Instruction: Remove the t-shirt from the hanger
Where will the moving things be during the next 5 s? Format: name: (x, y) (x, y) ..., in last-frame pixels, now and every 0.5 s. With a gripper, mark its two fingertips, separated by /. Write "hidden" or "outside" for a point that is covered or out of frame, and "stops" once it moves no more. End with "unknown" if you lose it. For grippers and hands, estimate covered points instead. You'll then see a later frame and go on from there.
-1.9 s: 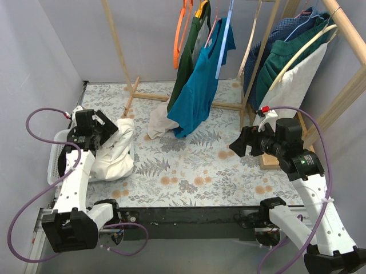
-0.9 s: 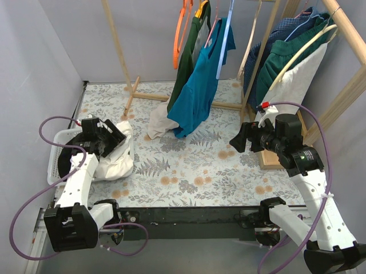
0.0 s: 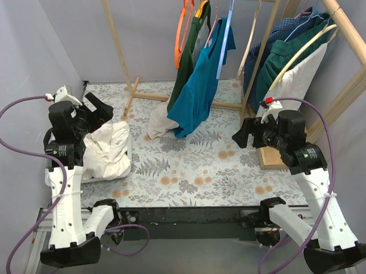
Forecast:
green and white t-shirt: (182, 77) (182, 77) (182, 77) (182, 77) (182, 77) (182, 77) (181, 77) (181, 76) (181, 72) stops
yellow plastic hanger: (197, 24) (197, 24) (197, 24) (197, 24) (197, 24) (197, 24) (195, 25) (194, 26) (193, 23) (189, 19) (187, 19)
robot's left gripper: (95, 119)/(111, 107) (127, 72)/(142, 68) (158, 47)/(177, 45) (183, 39)/(204, 42) (177, 39)/(196, 40) (179, 41)/(191, 42) (184, 42)/(188, 43) (186, 32)/(190, 33) (184, 22)/(189, 22) (178, 25)/(182, 26) (175, 19)/(179, 19)
robot's right gripper: (233, 136)/(251, 133) (232, 131)/(250, 128) (226, 137)/(244, 133) (222, 140)/(238, 137) (222, 144)/(239, 141) (224, 144)/(240, 140) (224, 144)/(241, 141) stops

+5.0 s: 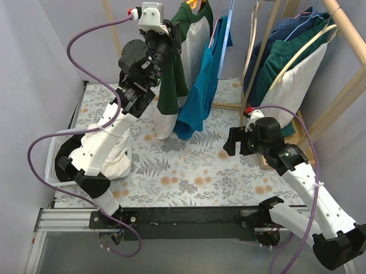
green and white t-shirt: (181, 69) (160, 93) (142, 126) (154, 148) (169, 168) (174, 169) (176, 170) (177, 170) (179, 167) (186, 167) (192, 167)
yellow plastic hanger: (186, 19) (162, 48) (147, 81) (172, 121) (190, 151) (194, 153) (196, 155) (196, 153) (199, 149) (206, 150) (213, 152)
robot's left gripper: (174, 21)/(178, 21) (135, 61)/(139, 61) (114, 90)/(118, 93) (137, 130)/(139, 134) (158, 142)/(159, 147) (162, 146)/(162, 150) (164, 146)/(165, 150) (164, 146)/(165, 150) (154, 133)/(163, 154) (144, 139)/(160, 153) (155, 136)/(159, 139)
robot's right gripper: (224, 146)/(242, 143) (226, 144)/(245, 138) (230, 124)/(249, 115) (228, 119)/(244, 102) (218, 153)/(219, 128) (215, 156)/(212, 137) (211, 159)/(206, 140) (204, 149)/(204, 149) (205, 143)/(205, 143) (215, 139)/(215, 139) (221, 147)/(221, 147)

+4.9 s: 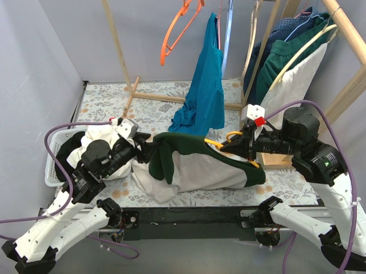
green and white t-shirt: (192, 167) (195, 168) (200, 163) (204, 164) (204, 170) (203, 174) (202, 174) (202, 174) (202, 174) (200, 173) (196, 173)
yellow plastic hanger: (212, 151) (220, 154) (225, 158) (229, 152) (214, 145) (200, 154) (198, 161) (197, 163) (194, 159) (179, 146) (157, 119)
robot's left gripper: (151, 135)/(160, 142) (155, 136)/(156, 137) (132, 116)/(133, 116) (139, 123)/(141, 123) (138, 130)/(147, 131) (145, 136)/(159, 149) (166, 150)/(172, 165) (172, 163)/(173, 165) (168, 159)/(169, 161) (150, 152)/(152, 155) (115, 140)/(117, 142)
robot's right gripper: (220, 146)/(220, 146) (226, 150)/(226, 150) (233, 153)/(233, 153) (242, 148)/(242, 148) (222, 141)/(222, 141) (206, 148)/(206, 148) (204, 157)/(204, 157) (204, 158)/(204, 158) (202, 159)/(201, 149) (205, 157)/(208, 144) (212, 159)/(219, 145)

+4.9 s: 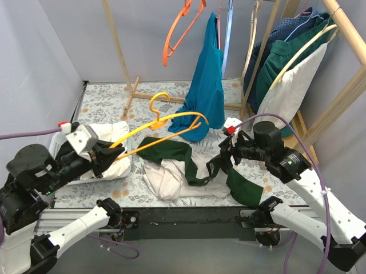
yellow plastic hanger: (158, 129) (153, 90) (164, 52) (181, 33) (194, 24) (198, 22) (197, 24) (197, 26) stops
robot's left gripper: (123, 144)/(125, 147) (123, 111)/(126, 113) (149, 71)/(152, 72) (165, 46)/(168, 46) (179, 38)/(182, 38) (189, 41)/(192, 42) (176, 46)/(201, 52) (143, 94)/(167, 97) (164, 151)/(182, 155) (175, 171)/(195, 174) (181, 167)/(190, 168)
robot's right gripper: (212, 159)/(218, 146) (211, 159)/(218, 147) (211, 163)/(217, 151) (209, 164)/(215, 153) (208, 166)/(214, 155) (208, 171)/(213, 161) (208, 172)/(215, 161) (213, 161)/(225, 154) (219, 159)/(234, 153) (222, 160)/(238, 155) (223, 160)/(239, 155)

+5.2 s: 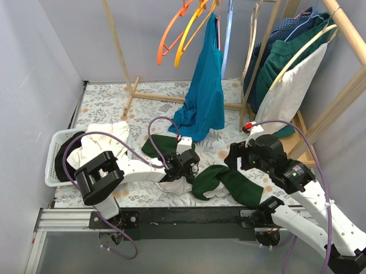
green and white t-shirt: (199, 172) (171, 140) (126, 105) (81, 86) (48, 129) (90, 136) (92, 140) (91, 145) (90, 146) stops
robot's left gripper: (185, 167)/(187, 167) (160, 127)/(162, 127) (104, 71)/(107, 70) (27, 54)/(29, 52) (43, 104)/(46, 102) (95, 118)/(96, 117) (67, 128)/(68, 127) (80, 151)/(81, 149) (67, 154)/(76, 132) (78, 130)/(92, 113) (98, 124)/(115, 113)
robot's right gripper: (225, 160)/(241, 155) (223, 161)/(238, 155) (216, 161)/(230, 154) (210, 154)/(222, 148) (207, 153)/(219, 147) (208, 154)/(219, 148) (209, 155)/(221, 148) (211, 154)/(223, 147) (217, 151)/(230, 145) (237, 111)/(254, 105) (202, 63)/(216, 57)

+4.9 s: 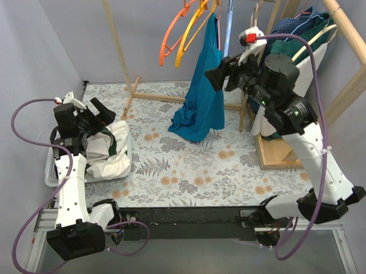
yellow plastic hanger: (196, 26) (196, 26) (196, 26) (197, 26) (199, 27) (200, 28) (207, 27) stops
teal t-shirt: (203, 91) (203, 91) (203, 91) (203, 91) (204, 89) (204, 83) (209, 87) (212, 111) (208, 132) (201, 148) (196, 154)
pink wire hanger: (218, 33) (218, 33) (218, 33) (218, 33) (219, 32) (222, 29) (226, 37) (222, 79) (209, 116) (193, 139) (186, 143)
orange plastic hanger: (181, 25) (178, 25) (180, 25) (179, 25) (179, 25) (184, 27) (192, 25) stops
robot's left gripper: (97, 125)/(114, 113) (101, 122)/(119, 112) (104, 122)/(121, 113) (106, 121)/(123, 112) (107, 121)/(124, 113) (107, 121)/(124, 113) (108, 121)/(125, 113) (130, 118)/(146, 120) (157, 124)/(166, 138) (183, 138)/(190, 153) (180, 128)/(191, 143)
robot's right gripper: (205, 71)/(220, 64) (198, 42)/(213, 39) (206, 42)/(221, 42) (212, 51)/(227, 51) (210, 58)/(218, 58) (223, 55)/(223, 55) (225, 59)/(225, 59) (230, 108)/(230, 108) (231, 148)/(231, 148) (213, 164)/(213, 164) (208, 166)/(208, 166)

